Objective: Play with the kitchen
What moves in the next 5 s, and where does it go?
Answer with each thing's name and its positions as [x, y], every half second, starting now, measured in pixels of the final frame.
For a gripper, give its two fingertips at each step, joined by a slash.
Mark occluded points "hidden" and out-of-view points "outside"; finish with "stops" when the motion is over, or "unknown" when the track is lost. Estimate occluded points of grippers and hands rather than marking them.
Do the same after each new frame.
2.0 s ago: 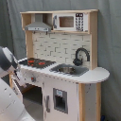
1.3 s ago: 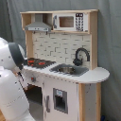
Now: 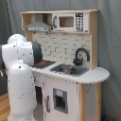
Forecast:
white toy oven door: hidden hidden hidden [17, 106] [17, 106] [16, 106] [14, 106] [10, 106] [8, 106] [7, 106] [6, 105]
gripper: [23, 88]/[27, 93] [26, 91]/[26, 91] [25, 93]/[25, 93] [25, 95]/[25, 95] [26, 97]/[26, 97] [24, 98]/[24, 98] [18, 98]/[18, 98] [14, 99]/[14, 99] [8, 100]/[8, 100] [6, 99]/[6, 99] [9, 96]/[8, 96]

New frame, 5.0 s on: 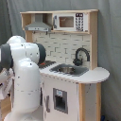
gripper: [9, 96]/[8, 96] [10, 92]/[7, 99] [12, 88]/[9, 95] [14, 84]/[10, 92] [14, 80]/[12, 88] [14, 75]/[12, 83] [13, 69]/[11, 78] [10, 65]/[9, 74] [6, 61]/[8, 70] [3, 58]/[6, 66] outside/[4, 63]

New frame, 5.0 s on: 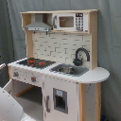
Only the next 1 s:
gripper: outside/[4, 63] outside outside

